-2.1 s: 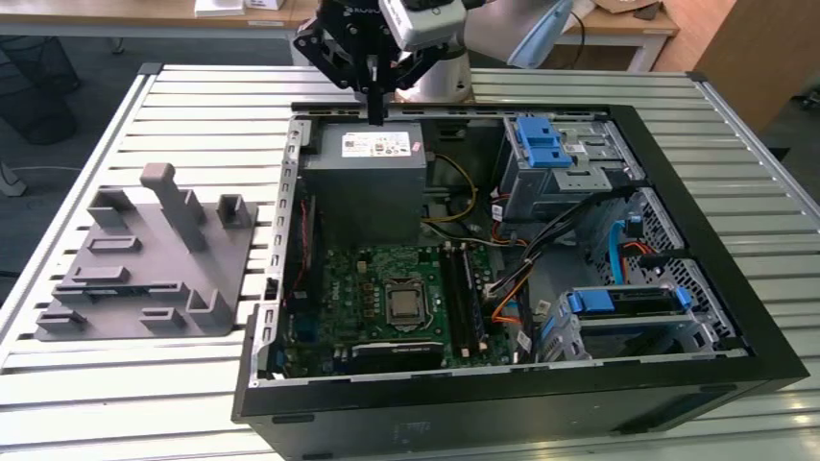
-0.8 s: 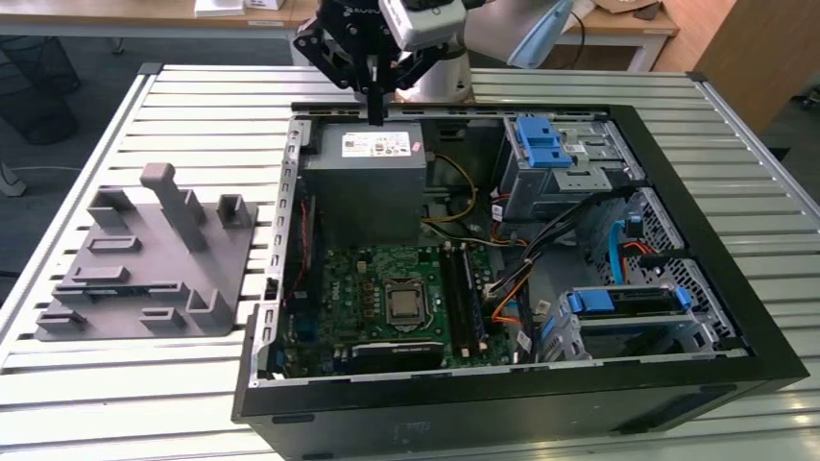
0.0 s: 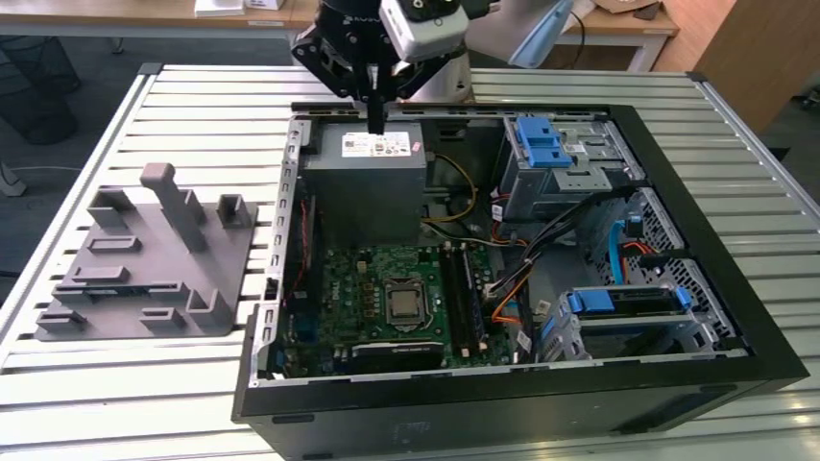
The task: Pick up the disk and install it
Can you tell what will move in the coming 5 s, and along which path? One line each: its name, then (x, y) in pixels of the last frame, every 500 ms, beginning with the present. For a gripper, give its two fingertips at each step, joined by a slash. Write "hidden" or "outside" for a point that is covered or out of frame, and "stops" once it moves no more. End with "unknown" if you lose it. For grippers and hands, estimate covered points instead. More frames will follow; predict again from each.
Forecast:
gripper: (378, 132)/(377, 132) (379, 142)/(378, 142) (379, 146)/(378, 146) (379, 148)/(378, 148) (379, 152)/(379, 152) (407, 158)/(407, 158) (412, 158)/(411, 158) stops

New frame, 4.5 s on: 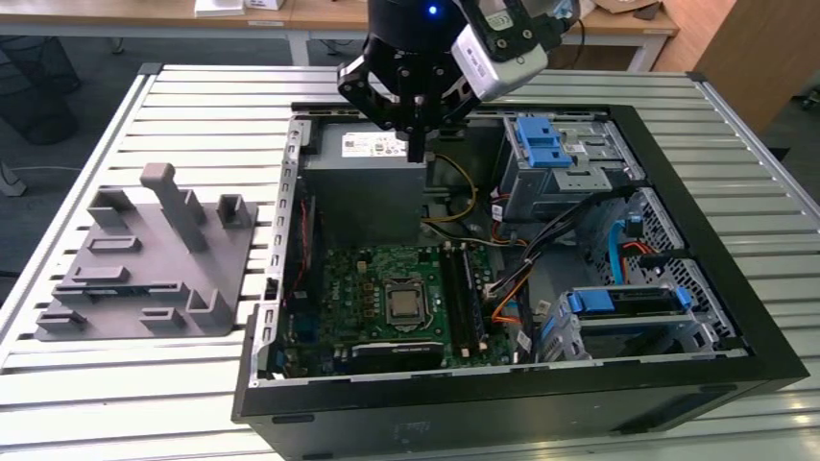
gripper: (416, 158)/(415, 158) (416, 158)/(415, 158) (417, 158)/(416, 158) (421, 158)/(421, 158) (426, 158)/(425, 158) (427, 158)/(427, 158) (427, 159)/(427, 159) (427, 159)/(427, 159) (427, 159)/(427, 160) (428, 160)/(428, 160) (446, 160)/(446, 160)

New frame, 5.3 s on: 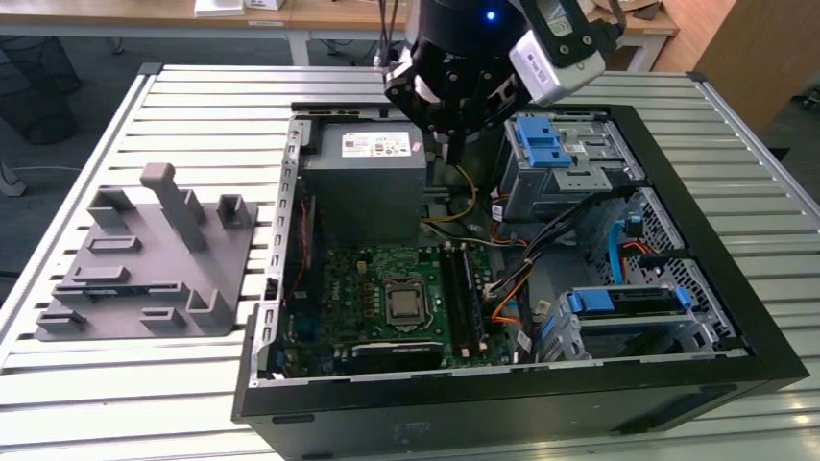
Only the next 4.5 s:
gripper: (452, 160)/(452, 160) (452, 162)/(451, 162) (451, 164)/(450, 164) (450, 167)/(449, 167) (451, 174)/(450, 174) (464, 177)/(463, 177) (470, 177)/(470, 178) (471, 180)/(470, 180) (472, 187)/(472, 187) (472, 189)/(471, 189)

